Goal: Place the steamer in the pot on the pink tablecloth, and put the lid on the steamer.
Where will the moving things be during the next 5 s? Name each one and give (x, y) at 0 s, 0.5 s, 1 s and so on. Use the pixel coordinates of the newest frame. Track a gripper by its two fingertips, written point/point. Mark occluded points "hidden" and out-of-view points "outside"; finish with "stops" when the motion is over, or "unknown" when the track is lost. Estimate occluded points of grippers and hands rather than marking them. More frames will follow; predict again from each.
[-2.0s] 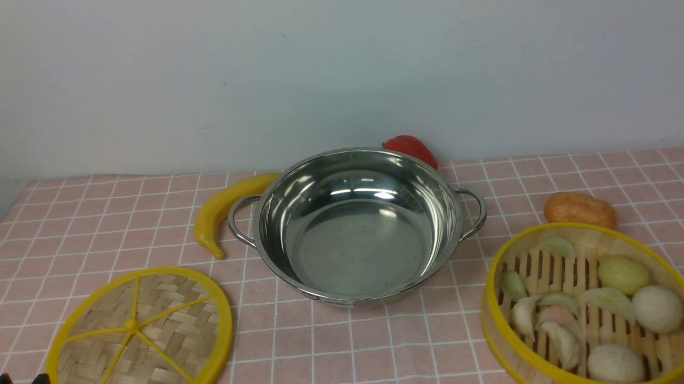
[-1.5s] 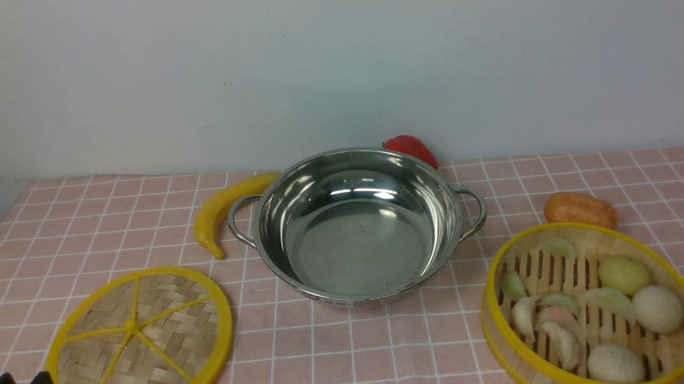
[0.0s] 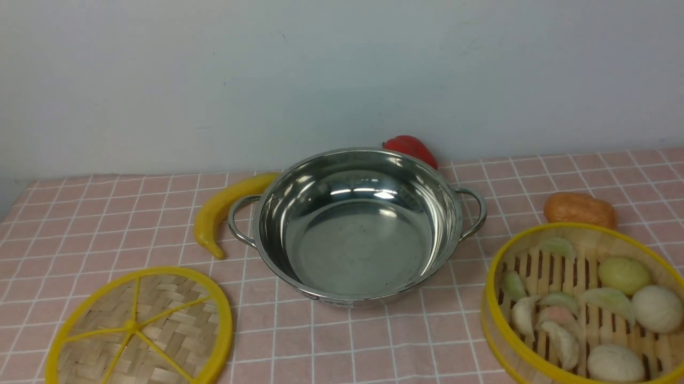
yellow-rimmed bamboo steamer with dumplings: (591, 316) (591, 316) (591, 316) (594, 326) (598, 331) (592, 249) (518, 207) (398, 192) (352, 207) (355, 221) (358, 223)
robot's left gripper: outside outside/(33, 355) (35, 337)/(67, 334) (36, 336)/(68, 333) (37, 332)/(69, 328) (37, 331)/(69, 328) (37, 331)/(69, 328) (38, 330)/(69, 327) (39, 322)/(70, 319) (49, 311)/(79, 309) (101, 309)/(126, 307)
robot's right gripper: outside outside outside (681, 355)/outside outside outside (563, 161)/(573, 161) (433, 146)/(441, 146) (422, 182)/(429, 181) (419, 186)/(432, 185) (403, 151)/(443, 147)

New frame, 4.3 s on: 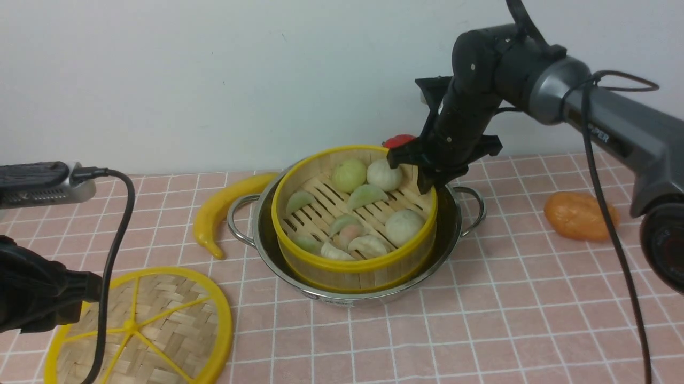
yellow-rimmed woven bamboo lid: (139, 338) (139, 338) (139, 338) (99, 311) (196, 247) (360, 190) (358, 203) (357, 210) stops
robot's left gripper: (42, 311)/(73, 309) (85, 304)/(111, 302) (118, 328)/(142, 326) (110, 333)/(123, 332) (220, 156)/(232, 158) (352, 169)/(362, 174) (350, 184)/(361, 188) (350, 185)/(360, 189) (350, 184)/(360, 188) (350, 186)/(360, 190) (338, 135)/(377, 150)
robot's right gripper: (422, 187)/(430, 186) (405, 176)/(439, 173) (418, 39)/(466, 35) outside outside outside outside outside outside outside outside

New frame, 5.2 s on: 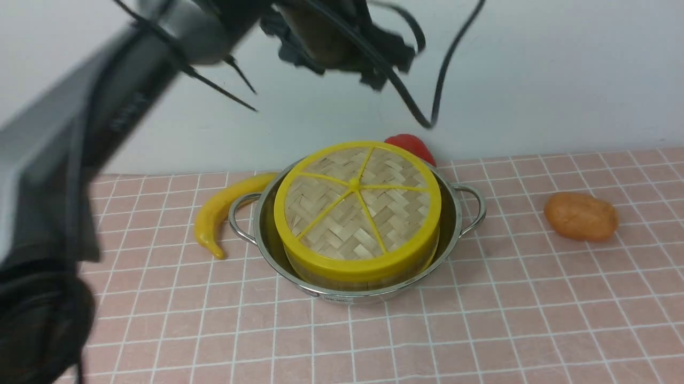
robot's left gripper: (327, 72)/(378, 87) outside (114, 58)/(115, 58) (83, 50)/(85, 51) outside outside (12, 358)/(27, 359) (8, 356)/(26, 357) stops

